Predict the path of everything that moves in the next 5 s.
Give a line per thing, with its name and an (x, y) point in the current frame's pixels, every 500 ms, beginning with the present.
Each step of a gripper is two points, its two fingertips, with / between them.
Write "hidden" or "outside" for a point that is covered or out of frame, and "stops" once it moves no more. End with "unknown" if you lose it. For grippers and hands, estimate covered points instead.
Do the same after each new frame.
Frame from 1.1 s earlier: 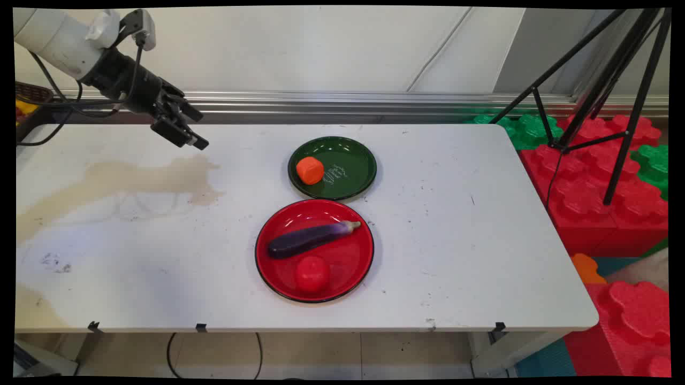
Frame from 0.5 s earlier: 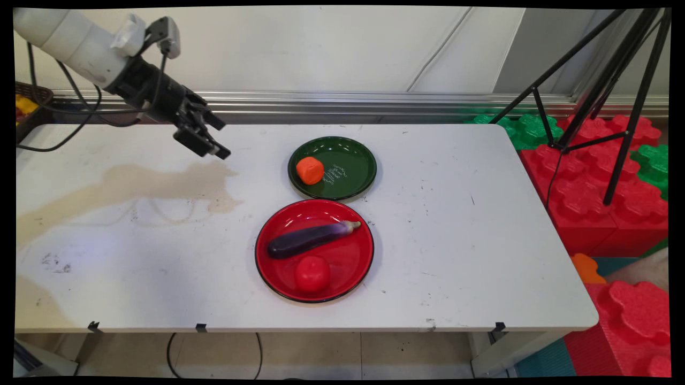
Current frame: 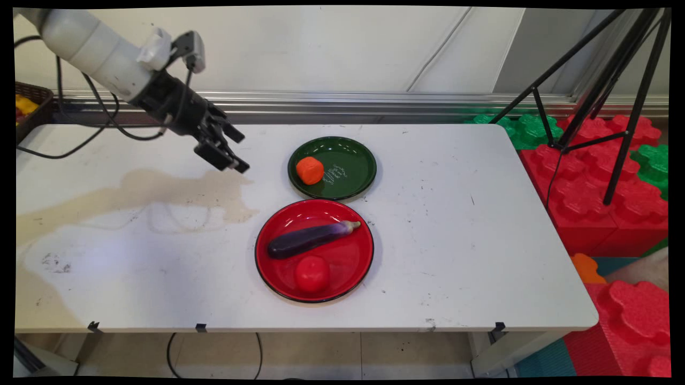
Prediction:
purple eggplant: (310, 238) (310, 238) (310, 238) (310, 238) (310, 238) (311, 238) (312, 237) (302, 225) (292, 213) (265, 207) (235, 201)
robot gripper: (246, 169)/(242, 139) (266, 199)/(261, 167) (278, 228)/(274, 195) (283, 247)/(280, 214) (288, 259)/(285, 226) (291, 256)/(289, 231) (292, 251)/(290, 230) (279, 239)/(278, 218) (265, 227)/(266, 206) (237, 221)/(238, 198) (206, 215)/(208, 191)

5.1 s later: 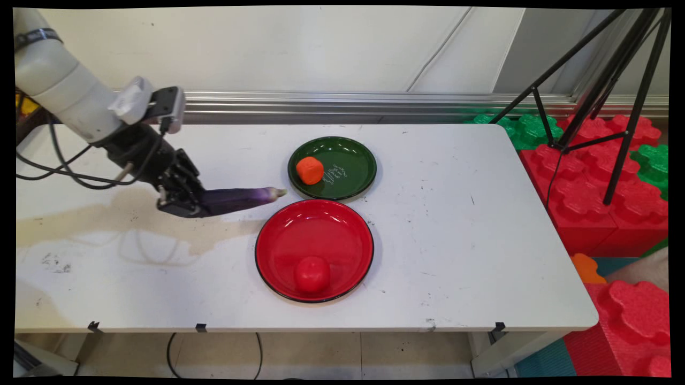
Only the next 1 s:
purple eggplant: (231, 200) (215, 212) (198, 224)
robot gripper: (202, 214)/(204, 190) (186, 225)/(188, 202) (170, 236)/(172, 214)

